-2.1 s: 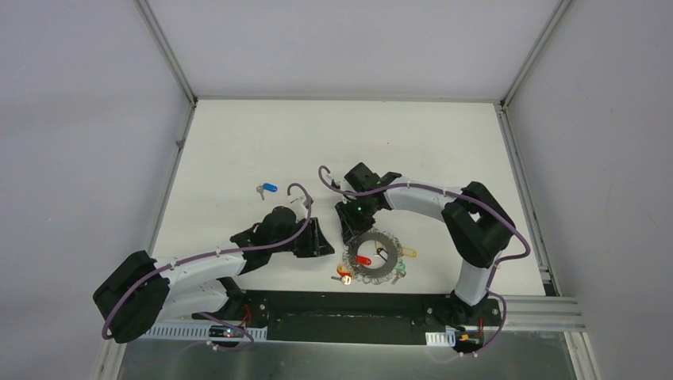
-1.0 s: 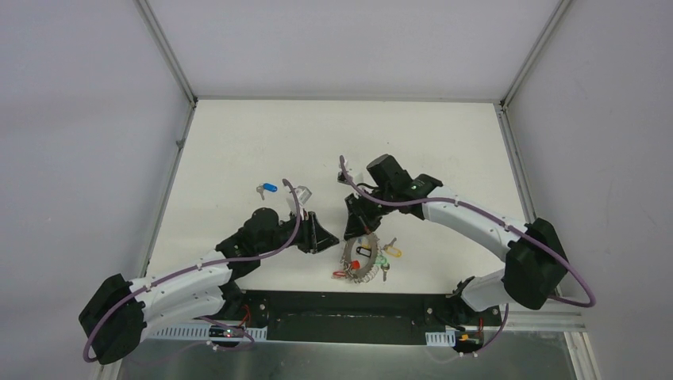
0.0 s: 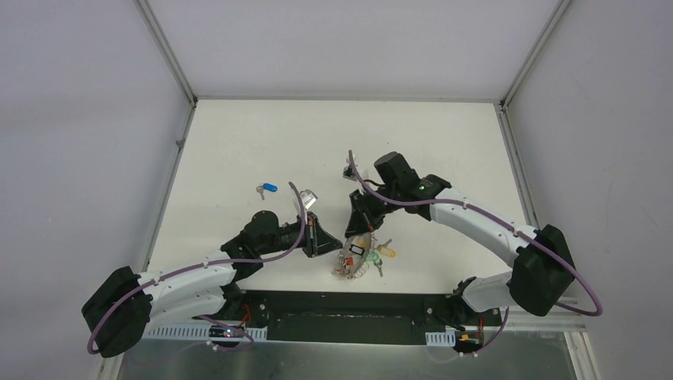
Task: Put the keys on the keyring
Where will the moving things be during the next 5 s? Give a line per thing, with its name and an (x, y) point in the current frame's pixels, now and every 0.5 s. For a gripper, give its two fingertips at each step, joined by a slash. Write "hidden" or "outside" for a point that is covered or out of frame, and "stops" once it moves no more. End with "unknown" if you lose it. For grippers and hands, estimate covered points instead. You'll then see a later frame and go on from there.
robot's left gripper: (343, 243)/(343, 243) (344, 242)/(344, 242) (343, 242)/(343, 242) (343, 243)/(343, 243) (342, 243)/(342, 243) (342, 239)/(342, 239) (342, 238)/(342, 238) (326, 239)/(335, 242) (310, 267)/(322, 263) (325, 265)/(338, 260) (331, 264)/(332, 264)
robot's right gripper: (346, 234)/(346, 234) (347, 233)/(347, 233) (347, 231)/(347, 231) (346, 232)/(346, 232) (345, 235)/(345, 235) (342, 236)/(348, 232) (350, 235)/(358, 229) (355, 242)/(366, 238) (358, 248)/(371, 246) stops

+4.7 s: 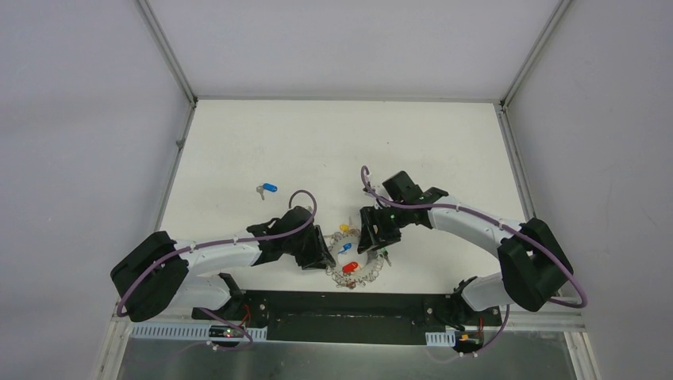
robot's left gripper: (329, 265)/(336, 262) (331, 264)/(332, 264) (323, 260)/(334, 258) (311, 252)/(323, 250) (312, 245)/(322, 242) (319, 251)/(326, 249) (323, 256)/(327, 255) (330, 267)/(336, 266) (313, 245)/(325, 242) (311, 256)/(319, 254) (331, 266)/(336, 265)
robot's right gripper: (359, 250)/(371, 248) (358, 251)/(370, 249) (357, 251)/(369, 249) (359, 250)/(371, 248) (369, 244)/(383, 243) (376, 253)/(383, 254) (369, 243)/(370, 243) (372, 229)/(376, 229) (378, 254)/(387, 257) (370, 254)/(373, 256) (374, 227)/(374, 227)

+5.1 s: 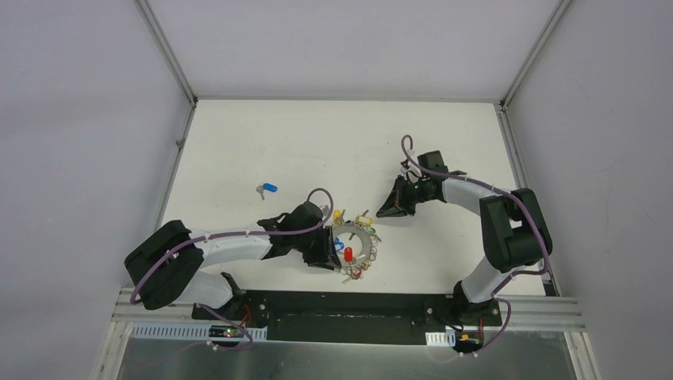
robot's left gripper: (336, 265)/(342, 264) (318, 248)/(328, 245) (314, 247)/(323, 244) (335, 259)/(337, 259) (319, 243)/(328, 241) (292, 239)/(304, 235) stops
robot's right gripper: (377, 214)/(377, 214) (379, 233)/(386, 238) (371, 256)/(373, 257) (375, 236)/(375, 236) (372, 227)/(381, 229) (337, 220)/(342, 220) (335, 216)/(340, 216) (333, 218)/(338, 218) (332, 218)/(334, 218) stops

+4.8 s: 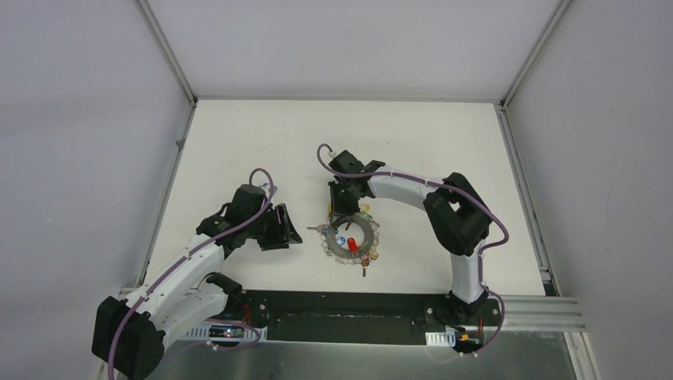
large metal keyring with tagged keys: (350, 237) (350, 237) (352, 238) (355, 239) (355, 239) (352, 246) (359, 252) (363, 261) (359, 256) (358, 249) (360, 247)
robot's left gripper: (290, 243)/(302, 239) (290, 244)/(302, 240) (290, 243)/(302, 239) (300, 228)/(309, 228) (323, 214)/(329, 218) (347, 218)/(350, 226) (349, 222)/(350, 232) (356, 239)/(356, 249) (357, 250)/(357, 258) (353, 240)/(354, 250) (357, 242)/(358, 250)
robot's right gripper: (331, 221)/(333, 221) (330, 222)/(334, 222) (332, 224)/(332, 224) (342, 220)/(342, 220) (356, 223)/(356, 223) (361, 231)/(361, 231) (362, 239)/(362, 239) (361, 239)/(361, 239) (361, 236)/(361, 236) stops

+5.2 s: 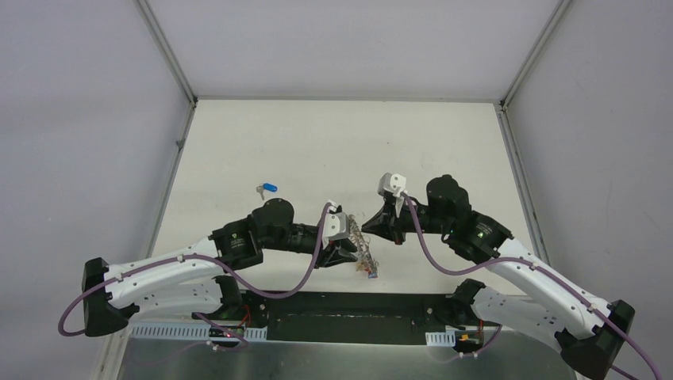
large metal keyring with tagged keys: (361, 245) (357, 244) (354, 252) (354, 247) (348, 255) (356, 250) (351, 232) (322, 195) (276, 177) (250, 176) (238, 191)
robot's left gripper: (359, 250)/(359, 258) (352, 237)/(354, 247) (356, 228)/(357, 236) (356, 233)/(356, 233) (352, 241)/(352, 241) (352, 237)/(352, 237) (350, 214)/(350, 214) (320, 176)/(320, 176) (259, 153)/(259, 153) (234, 155)/(234, 156) (228, 169)/(228, 169)
robot's right gripper: (362, 228)/(362, 228) (361, 228)/(361, 228) (359, 234)/(359, 234) (358, 239)/(360, 222) (373, 243)/(379, 211) (368, 241)/(370, 215) (370, 214)/(388, 190) (372, 208)/(395, 193) (344, 193)/(371, 184) (295, 178)/(314, 174) (260, 192)/(274, 185)

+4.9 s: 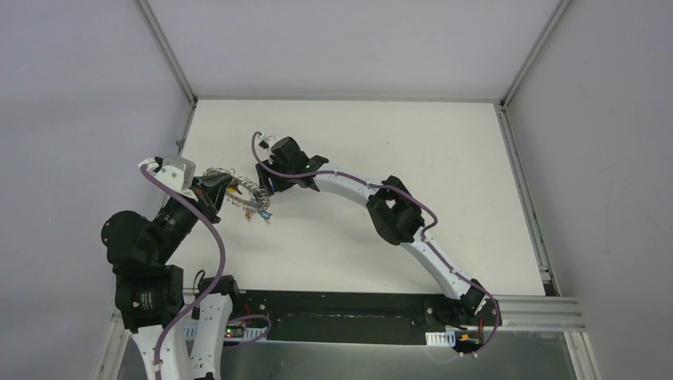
large metal keyring with tagged keys: (238, 190) (243, 200) (238, 194) (249, 206) (276, 231) (279, 231) (279, 233) (278, 231) (274, 223) (275, 229) (276, 230)
key with blue tag: (266, 189) (267, 191) (265, 193) hidden (351, 207) (351, 207) (351, 207) (351, 207) (353, 199) stops
robot's left gripper: (230, 170)/(230, 170) (226, 171)/(226, 171) (227, 174)/(227, 174) (238, 183)/(238, 183) (263, 204)/(264, 204) (270, 210)/(270, 210) stops
robot's right gripper: (262, 191)/(276, 185) (257, 188)/(269, 181) (252, 190)/(256, 186) (276, 199)/(276, 199) (357, 212)/(357, 212) (382, 221)/(387, 221) (358, 211)/(368, 212) (351, 215)/(357, 217) (352, 201)/(355, 203) (352, 196)/(360, 199) (352, 190)/(360, 188)

